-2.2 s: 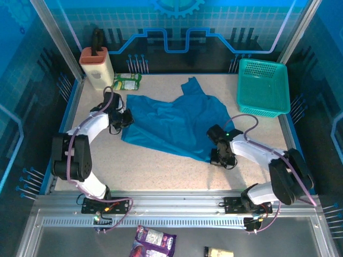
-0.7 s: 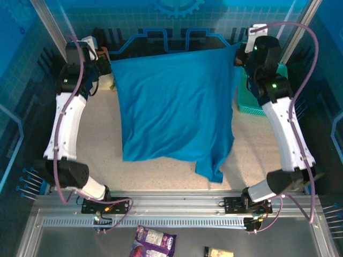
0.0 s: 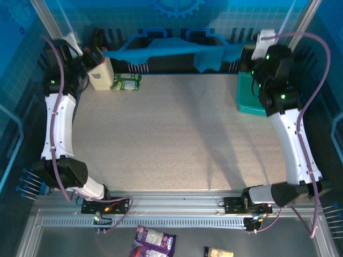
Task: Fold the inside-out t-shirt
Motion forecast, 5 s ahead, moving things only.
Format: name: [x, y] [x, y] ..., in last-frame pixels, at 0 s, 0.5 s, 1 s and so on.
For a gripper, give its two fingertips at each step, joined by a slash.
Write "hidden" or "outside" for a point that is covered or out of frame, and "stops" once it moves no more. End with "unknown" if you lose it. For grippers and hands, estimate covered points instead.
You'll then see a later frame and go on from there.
blue t-shirt: [180, 52] [177, 114] [174, 122] [174, 127] [174, 130] [177, 132] stops
robot's left gripper: [98, 52]/[99, 52] [116, 131]/[116, 131] [110, 149]/[110, 148] [109, 154]/[109, 154] [109, 155]/[109, 155] [111, 157]/[111, 157] [108, 153]/[112, 147] [128, 122]/[132, 119] [135, 89]/[135, 89] [133, 98]/[133, 98] [123, 99]/[124, 99]
robot's right gripper: [246, 47]/[247, 47] [225, 141]/[226, 141] [220, 155]/[221, 156] [209, 162]/[218, 163] [209, 149]/[224, 156] [223, 160]/[236, 173] [216, 134]/[228, 144] [206, 107]/[217, 113] [205, 91]/[215, 96] [204, 94]/[214, 100] [209, 93]/[219, 99]

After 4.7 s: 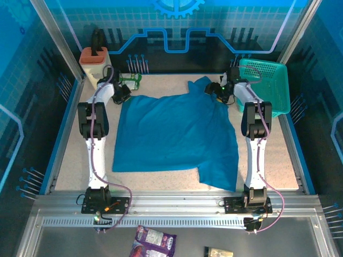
robot's left gripper: [128, 98]/[128, 98] [119, 100]/[120, 99] [117, 96]/[118, 95] [125, 94]/[127, 93] [129, 115]/[130, 114] [128, 112]/[129, 111] [126, 109]/[127, 108] [126, 126]/[127, 124] [127, 129]/[129, 127] stops
robot's right gripper: [206, 94]/[216, 100] [209, 93]/[220, 99] [211, 93]/[222, 100] [209, 96]/[221, 103] [209, 123]/[221, 130] [215, 124]/[226, 132] [217, 138]/[227, 143] [225, 178]/[231, 181] [225, 183]/[230, 188] [223, 187]/[228, 192] [226, 188]/[226, 189]

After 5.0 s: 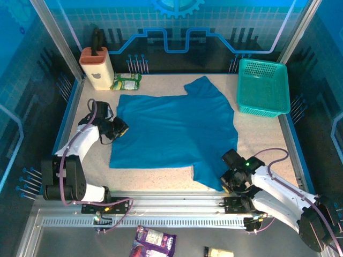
blue t-shirt: [177, 131] [177, 131] [177, 131] [177, 131] [177, 131] [177, 131] [176, 131] [176, 125] [176, 122] stops
robot's left gripper: [125, 130]/[127, 128] [113, 158]/[115, 156] [109, 169]/[113, 165] [111, 169]/[115, 165] [111, 168]/[114, 165] [110, 163]/[110, 163] [107, 160]/[107, 160] [110, 146]/[110, 146] [114, 135]/[115, 135] [116, 129]/[117, 128] [114, 126]/[118, 123]
robot's right gripper: [226, 188]/[226, 189] [223, 181]/[224, 182] [222, 177]/[222, 177] [222, 175]/[222, 175] [222, 173]/[222, 174] [225, 172]/[226, 173] [233, 168]/[233, 168] [227, 138]/[228, 139] [224, 123]/[225, 123] [223, 117]/[223, 117] [217, 110]/[219, 111]

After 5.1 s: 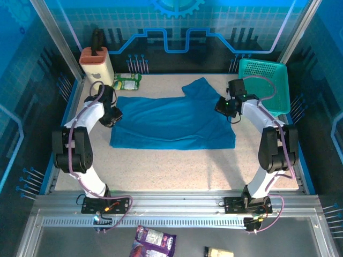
robot's left gripper: [113, 124]/[117, 121] [115, 144]/[119, 141] [112, 148]/[116, 146] [113, 147]/[116, 145] [112, 143]/[112, 143] [108, 146]/[108, 146] [106, 144]/[109, 143] [127, 139]/[128, 138] [127, 141]/[128, 140] [127, 140]/[128, 140] [131, 137]/[132, 136]
robot's right gripper: [217, 109]/[219, 111] [211, 114]/[219, 118] [210, 133]/[218, 137] [212, 136]/[220, 140] [214, 137]/[222, 142] [215, 137]/[223, 142] [216, 136]/[224, 140] [200, 139]/[207, 142] [199, 137]/[204, 141] [191, 118]/[195, 121] [187, 132]/[193, 136]

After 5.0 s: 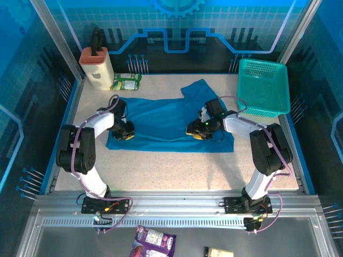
robot's left gripper: [131, 137]/[132, 136] [131, 138]/[132, 137] [131, 137]/[132, 136] [130, 137]/[131, 136] [129, 137]/[131, 136] [128, 138]/[129, 137] [125, 141]/[127, 140] [136, 138]/[138, 137] [148, 141]/[152, 139] [151, 133]/[154, 131] [146, 134]/[151, 132]
robot's right gripper: [187, 133]/[193, 136] [179, 118]/[187, 121] [187, 128]/[196, 130] [192, 125]/[204, 128] [187, 114]/[197, 117] [170, 139]/[179, 140] [166, 131]/[176, 133] [170, 128]/[180, 131] [170, 138]/[180, 140] [165, 146]/[175, 147] [163, 143]/[173, 144]

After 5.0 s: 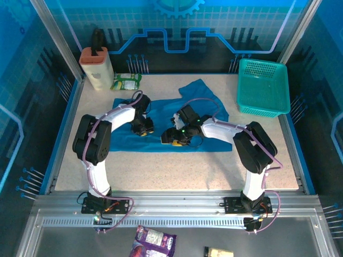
blue t-shirt: [173, 123] [173, 123] [173, 122] [173, 122] [173, 122] [174, 123] [174, 128] [175, 135] stops
robot's left gripper: [146, 134]/[151, 132] [149, 137]/[153, 136] [145, 145]/[147, 144] [143, 150]/[145, 149] [140, 150]/[143, 149] [122, 143]/[125, 141] [118, 148]/[119, 145] [115, 159]/[116, 155] [109, 130]/[112, 126] [109, 111]/[113, 110] [111, 109]/[116, 108]
robot's right gripper: [163, 143]/[173, 144] [158, 139]/[167, 141] [153, 136]/[162, 138] [155, 133]/[164, 135] [163, 130]/[172, 133] [201, 132]/[210, 138] [209, 141]/[218, 148] [209, 146]/[218, 154] [210, 133]/[221, 139] [208, 118]/[218, 123] [208, 118]/[219, 123]

